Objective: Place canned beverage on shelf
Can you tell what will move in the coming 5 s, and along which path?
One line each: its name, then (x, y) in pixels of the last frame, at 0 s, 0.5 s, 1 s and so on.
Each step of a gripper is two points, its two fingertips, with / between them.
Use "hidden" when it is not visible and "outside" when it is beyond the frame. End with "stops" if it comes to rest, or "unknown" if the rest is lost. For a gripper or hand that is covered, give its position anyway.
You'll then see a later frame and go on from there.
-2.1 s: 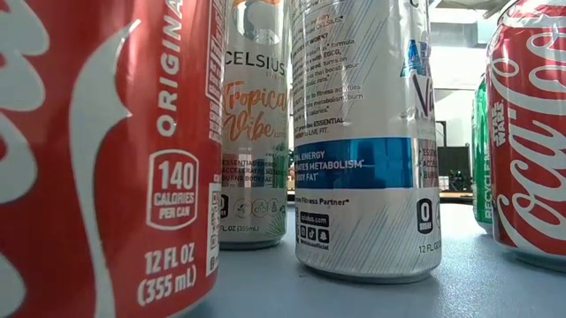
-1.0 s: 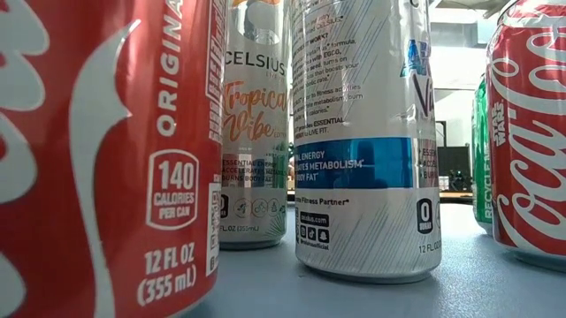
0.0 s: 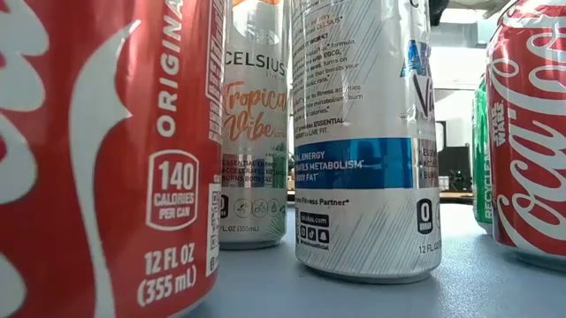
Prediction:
green soda can: (515, 152) (515, 152) (515, 152) (515, 152) (514, 152) (514, 151) (516, 150) hidden hidden hidden (302, 140)
black robot gripper: outside outside outside (482, 72)/(544, 72) (481, 78)/(542, 78) (482, 82)/(542, 82) (484, 83)/(543, 83) outside outside outside outside

